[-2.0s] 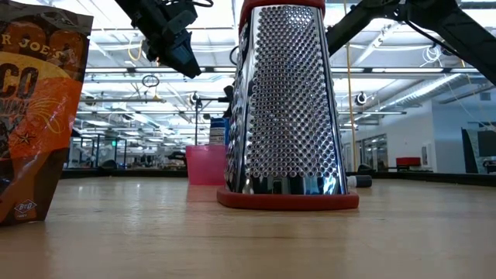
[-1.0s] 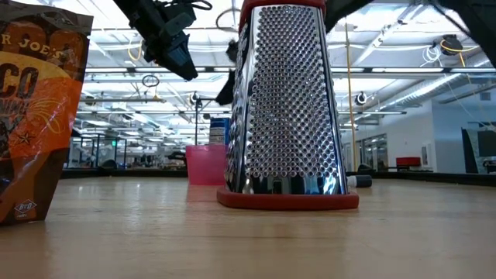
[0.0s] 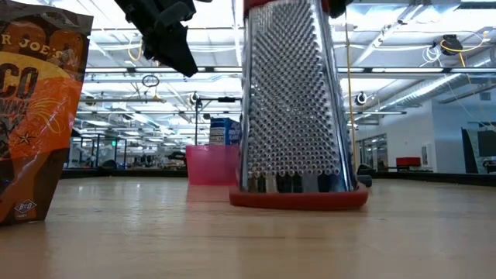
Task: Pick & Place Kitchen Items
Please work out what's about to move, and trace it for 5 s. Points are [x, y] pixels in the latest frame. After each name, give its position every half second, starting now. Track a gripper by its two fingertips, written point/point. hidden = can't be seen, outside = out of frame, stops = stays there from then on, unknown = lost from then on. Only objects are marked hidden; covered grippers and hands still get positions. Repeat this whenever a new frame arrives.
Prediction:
robot's right gripper: [272, 31]/[272, 37] [299, 92]/[300, 94] [336, 141]/[336, 140] [353, 169]/[353, 168] [359, 186]/[359, 186] [360, 196]/[360, 195] [358, 176]/[358, 176] [323, 104]/[324, 106] [279, 89]/[280, 90] [239, 101]/[240, 101] [224, 123]/[225, 124]

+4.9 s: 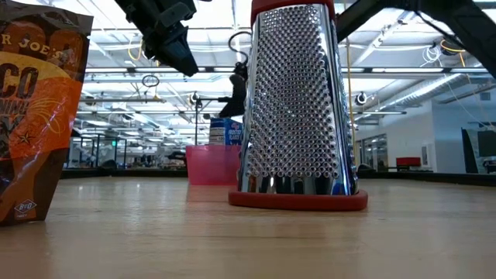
robot's right gripper: [226, 117]/[227, 118] [223, 137]/[225, 137] [223, 136]/[227, 137] [219, 131]/[223, 133] [230, 103]/[233, 106] [291, 89]/[294, 93] [332, 131]/[335, 133] [347, 154]/[351, 155] [348, 167]/[353, 169] [340, 179]/[345, 180] [331, 177]/[336, 178]

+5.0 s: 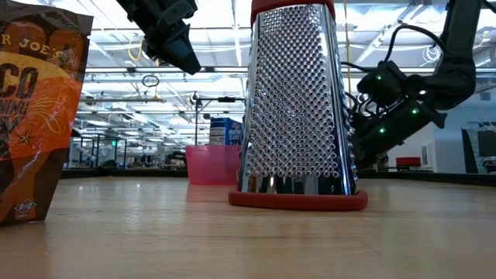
robot's right gripper: [331, 177]/[336, 178] [332, 176]/[334, 176] [335, 141]/[338, 142] [307, 106]/[309, 107] [265, 104]/[267, 106] [235, 118]/[237, 119] [231, 127]/[233, 128] [227, 129]/[231, 131] [226, 133]/[231, 135] [225, 131]/[232, 134] [225, 113]/[232, 116]

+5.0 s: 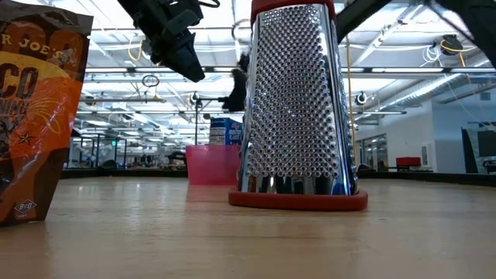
robot's right gripper: [225, 113]/[232, 116] [271, 64]/[273, 71] [392, 20]/[383, 42] outside outside outside outside outside outside outside outside

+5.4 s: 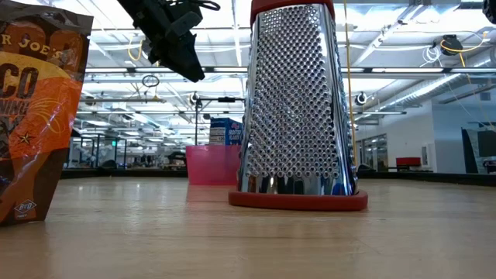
robot's right gripper: outside outside outside outside outside outside outside outside outside [444, 76]/[444, 92] [364, 76]/[366, 87]

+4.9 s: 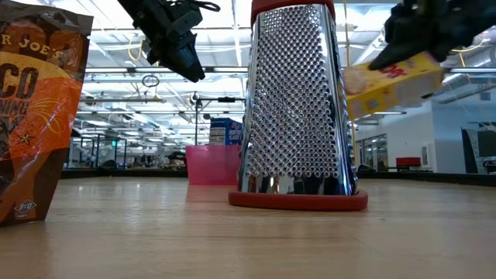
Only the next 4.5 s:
small yellow cereal box: [387, 84] [357, 106] [336, 116] [326, 116] hidden hidden hidden hidden hidden hidden
robot's left gripper: [198, 81]/[204, 78] [198, 81]/[204, 78] [198, 81]/[204, 78] [198, 81]/[204, 78] [198, 81]/[204, 78] [198, 81]/[204, 78] [198, 81]/[204, 78] [215, 64]/[222, 59] [223, 53]/[230, 47] [224, 53]/[230, 46]
robot's right gripper: [373, 73]/[375, 85] [340, 99]/[343, 108] [319, 113]/[323, 121] [307, 106]/[309, 114] [293, 111]/[296, 118] [288, 107]/[290, 114] [287, 103]/[289, 109] [280, 112]/[282, 117] [270, 120]/[272, 124] [268, 118]/[273, 126]

